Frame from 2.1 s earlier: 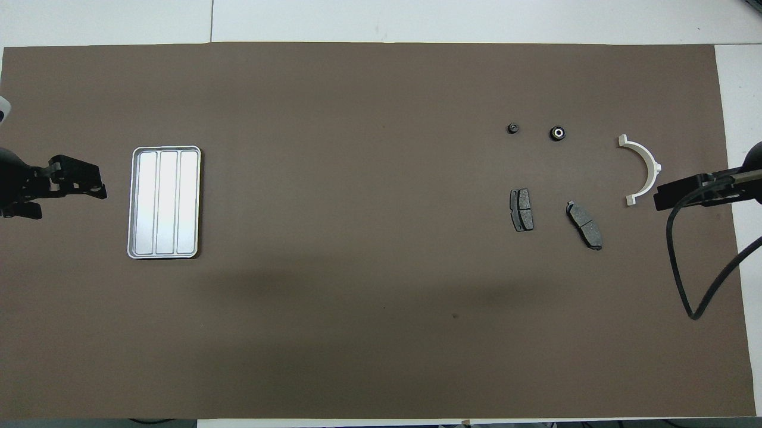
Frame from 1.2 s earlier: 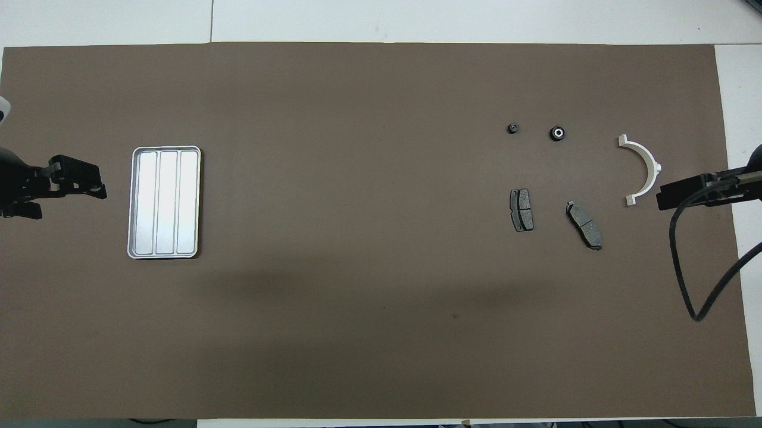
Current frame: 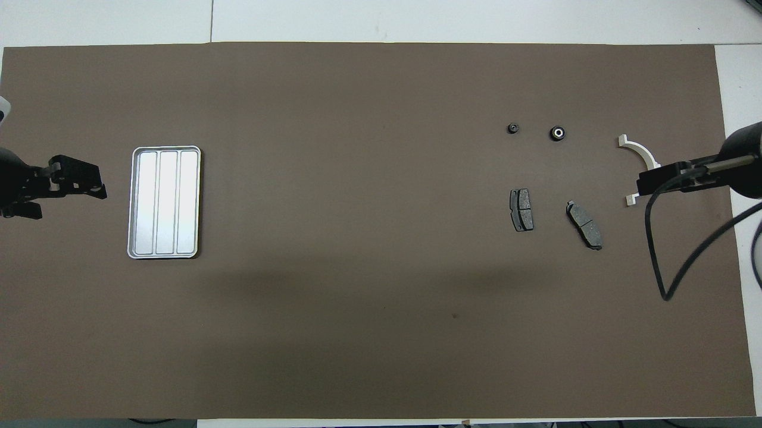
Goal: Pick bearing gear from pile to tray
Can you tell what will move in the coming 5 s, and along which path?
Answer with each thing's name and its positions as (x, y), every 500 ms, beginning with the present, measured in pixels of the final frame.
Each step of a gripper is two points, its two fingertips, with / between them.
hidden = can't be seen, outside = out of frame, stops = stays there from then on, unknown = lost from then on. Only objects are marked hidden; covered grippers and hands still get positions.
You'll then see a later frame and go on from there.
robot's right gripper: (708, 177)/(642, 186) (606, 150)/(556, 152) (552, 143)/(509, 142) (536, 135)/(496, 134) (534, 130)/(494, 131) (527, 127)/(499, 127) (517, 125)/(507, 125) (524, 128)/(513, 128) (481, 156)/(467, 155) (367, 221)/(354, 216) (332, 236)/(321, 230)

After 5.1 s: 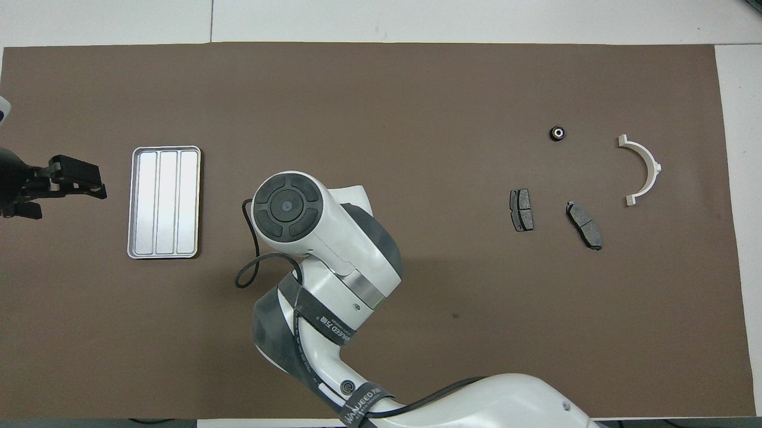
robot's left gripper: (98, 191)/(37, 210) (98, 191)/(37, 210) (98, 191)/(37, 210) (98, 191)/(37, 210) (99, 193)/(37, 212) (100, 197)/(38, 216) (180, 192)/(123, 209) (310, 189)/(267, 209) (335, 205)/(298, 226) (338, 218)/(309, 235) (336, 224)/(314, 237)
robot's right gripper: (328, 238)/(317, 232) (333, 231)/(324, 225) (336, 231)/(325, 225) (368, 219)/(331, 196) (472, 149)/(419, 143) (572, 108)/(522, 117) (596, 115)/(551, 123) (585, 125)/(544, 129) (577, 127)/(538, 129) (572, 129)/(534, 131) (562, 129)/(546, 130)

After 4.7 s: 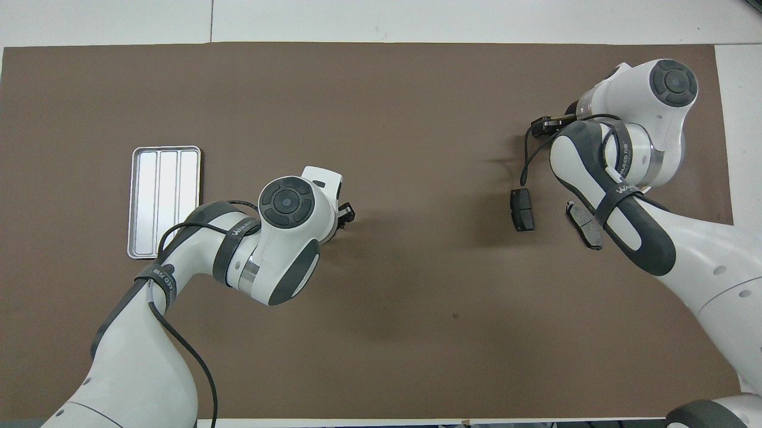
small black bearing gear: hidden hidden hidden (182, 224) (162, 231) (164, 233) (168, 232) (168, 232) (168, 232) hidden hidden
robot's left gripper: (338, 222)/(312, 237) (335, 224)/(316, 235) (318, 223)/(309, 229) (190, 219)/(178, 222) (160, 227)/(149, 228) (165, 229)/(154, 230) (169, 228)/(159, 230) (171, 228)/(159, 229) (184, 215)/(142, 221) (255, 199)/(215, 218) (335, 202)/(301, 224)
robot's right gripper: (570, 129)/(537, 131) (562, 129)/(547, 130) (564, 131)/(549, 132) (569, 133)/(551, 136) (434, 187)/(413, 181) (345, 236)/(328, 226) (337, 237)/(323, 229) (340, 230)/(327, 222) (356, 221)/(330, 206) (419, 169)/(381, 149) (552, 121)/(507, 116)

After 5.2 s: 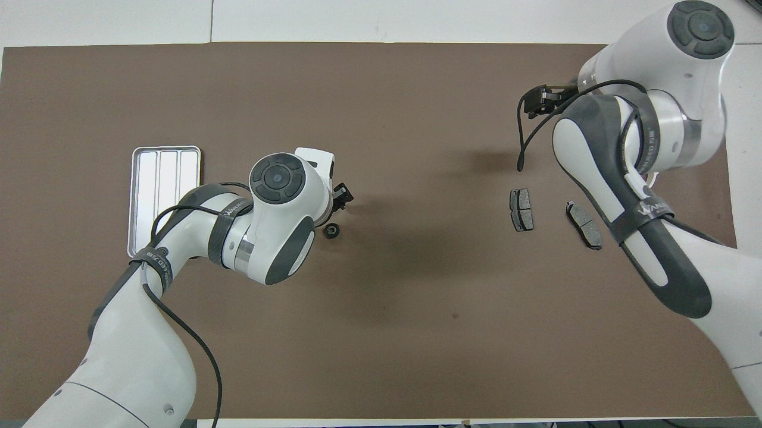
larger black bearing gear: (332, 231) (332, 231) (329, 229) (315, 222) (250, 201) (176, 192) (157, 188) (163, 187) stops
robot's left gripper: (338, 204)/(307, 225) (342, 209)/(314, 228) (340, 214)/(317, 230) (334, 218)/(323, 225) (246, 188)/(234, 195) (175, 184)/(161, 189) (160, 176)/(147, 180) (167, 176)/(154, 180) (171, 176)/(153, 182) (147, 174)/(102, 190) (109, 206)/(53, 224)
robot's right gripper: (579, 116)/(533, 113) (651, 117)/(597, 117) (699, 138)/(636, 144) (736, 178)/(666, 187) (741, 187)/(672, 194) (742, 188)/(673, 195) (732, 193)/(663, 191) (728, 193)/(659, 191) (721, 200)/(653, 198) stops

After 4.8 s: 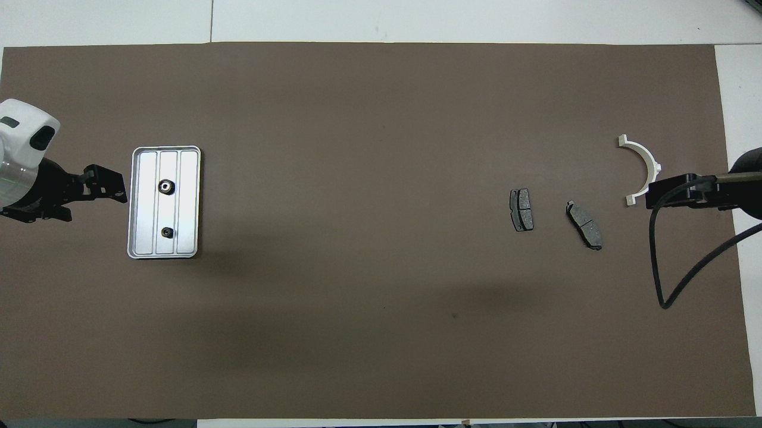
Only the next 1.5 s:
robot's left gripper: (120, 196)/(67, 213) (110, 206)/(55, 224) (107, 201)/(51, 216) (100, 191)/(42, 206)

